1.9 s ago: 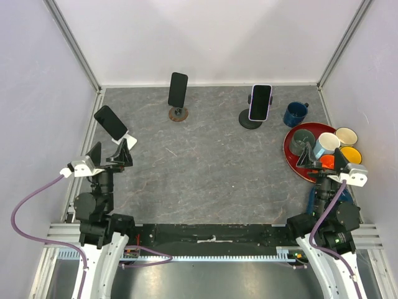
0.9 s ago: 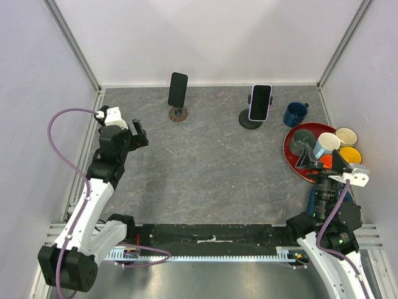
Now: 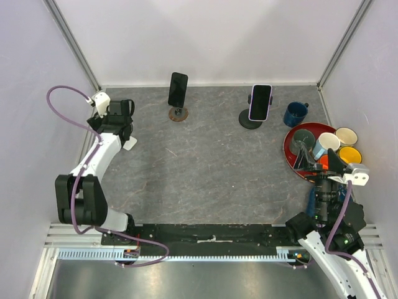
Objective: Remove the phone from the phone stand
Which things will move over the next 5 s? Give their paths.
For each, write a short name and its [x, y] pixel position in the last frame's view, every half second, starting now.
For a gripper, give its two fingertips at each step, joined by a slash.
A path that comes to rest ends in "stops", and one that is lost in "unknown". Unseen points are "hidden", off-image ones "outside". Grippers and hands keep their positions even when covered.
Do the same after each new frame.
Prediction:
black phone: [111, 122] [111, 122] [111, 122] [111, 122] [111, 122] [111, 122] hidden hidden [133, 115] [146, 139] [154, 143]
robot's left gripper: [101, 132]/[118, 120] [100, 127]/[115, 115] [99, 124]/[114, 111] [98, 126]/[112, 113] [99, 125]/[112, 114] [100, 126]/[112, 115] [101, 126]/[114, 114] [100, 120]/[114, 108] [119, 110]/[136, 103] [136, 130]/[153, 128] [141, 142]/[156, 142]

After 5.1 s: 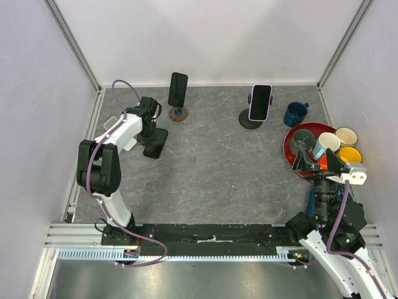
robot's left gripper: [148, 147]/[148, 147] [148, 147]/[151, 147] [145, 123]/[165, 121] [155, 104]/[173, 103] [162, 92]/[180, 93] [168, 86]/[185, 88] [170, 85]/[187, 89] [170, 86]/[186, 90] [171, 89]/[186, 92] [172, 89]/[186, 92] [169, 88]/[184, 91]

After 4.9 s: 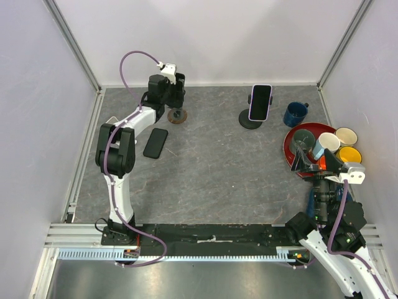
black phone: [175, 90] [172, 84] [173, 113] [176, 139] [176, 149] [175, 150] [176, 148] stops
robot's left gripper: [170, 89]/[184, 91] [165, 83]/[180, 85] [166, 111]/[182, 112] [170, 138]/[186, 140] [169, 149]/[184, 151] [167, 150]/[183, 152] [168, 147]/[183, 149] [168, 147]/[183, 149] [168, 147]/[184, 150] [167, 147]/[185, 150] [164, 126]/[184, 127]

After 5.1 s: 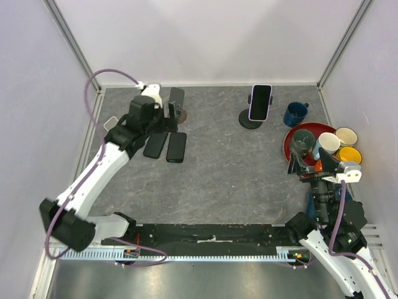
phone in lavender case: [260, 103] [260, 103] [260, 103] [260, 103] [260, 103] [260, 103] [258, 104] [250, 111] [226, 135] [215, 146] [210, 148]
black clamp phone stand: [254, 113] [254, 113] [254, 113] [254, 113] [254, 113] [254, 113] [252, 114] [245, 122] [218, 148] [208, 158] [205, 160]
robot's left gripper: [155, 120]/[177, 121] [132, 142]/[154, 143] [129, 148]/[151, 149] [131, 148]/[153, 150] [133, 149]/[155, 150] [134, 148]/[156, 150] [134, 148]/[156, 150] [135, 149]/[156, 151] [139, 149]/[160, 153] [158, 152]/[176, 160] [182, 152]/[195, 158]
robot's right gripper: [292, 147]/[318, 146] [247, 135]/[270, 126] [243, 126]/[264, 121] [251, 115]/[271, 115] [251, 111]/[271, 112] [249, 112]/[269, 112] [250, 111]/[267, 111] [241, 122]/[259, 119] [220, 154]/[233, 143] [214, 166]/[224, 151] [211, 167]/[219, 150]

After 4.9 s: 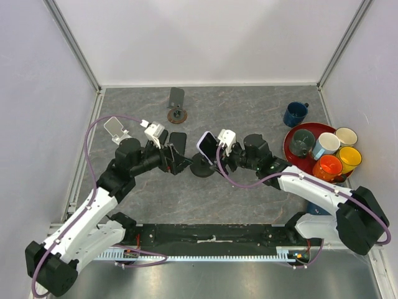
phone in lavender case: [211, 148] [210, 148] [211, 148] [213, 149] [213, 149] [213, 149] [213, 148] [214, 147] [217, 149] [219, 148] [220, 147]
robot's left gripper: [180, 154]/[193, 160] [192, 144]/[204, 147] [193, 139]/[206, 143] [179, 149]/[194, 153] [187, 159]/[200, 167] [199, 160]/[208, 167] [205, 157]/[212, 161] [208, 158]/[210, 160] [212, 158]/[215, 160] stops
robot's right gripper: [211, 167]/[220, 150] [210, 166]/[218, 150] [211, 166]/[221, 147] [215, 157]/[229, 139] [222, 155]/[238, 138] [223, 156]/[239, 139] [222, 158]/[238, 142] [216, 164]/[231, 147] [213, 174]/[231, 159] [216, 163]/[236, 153] [213, 159]/[230, 151]

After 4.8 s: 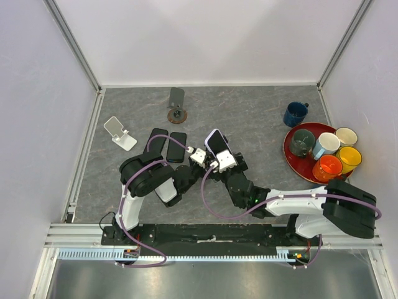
phone in lavender case: [220, 148] [221, 147] [222, 149] [224, 149] [239, 140] hidden hidden [254, 142] [265, 135] [275, 132] [280, 131]
black clamp phone stand: [211, 158] [212, 158] [212, 158] [212, 158] [213, 158] [213, 158] [213, 159] [215, 158] [237, 170] [244, 179] [242, 178]
robot's left gripper: [212, 158]/[215, 160] [212, 158]/[215, 160] [212, 157]/[215, 159] [212, 157]/[215, 159] [212, 157]/[215, 159] [212, 157]/[215, 159] [212, 157]/[219, 162] [215, 157]/[217, 159] [239, 168]/[240, 170] [243, 173]/[252, 185] [224, 176]/[235, 189]
robot's right gripper: [214, 161]/[232, 152] [217, 157]/[228, 152] [225, 155]/[228, 154] [226, 158]/[228, 157] [241, 154]/[243, 153] [247, 166]/[250, 165] [247, 167]/[250, 166] [252, 161]/[255, 160] [263, 153]/[266, 153] [272, 151]/[275, 151] [276, 151]/[279, 150]

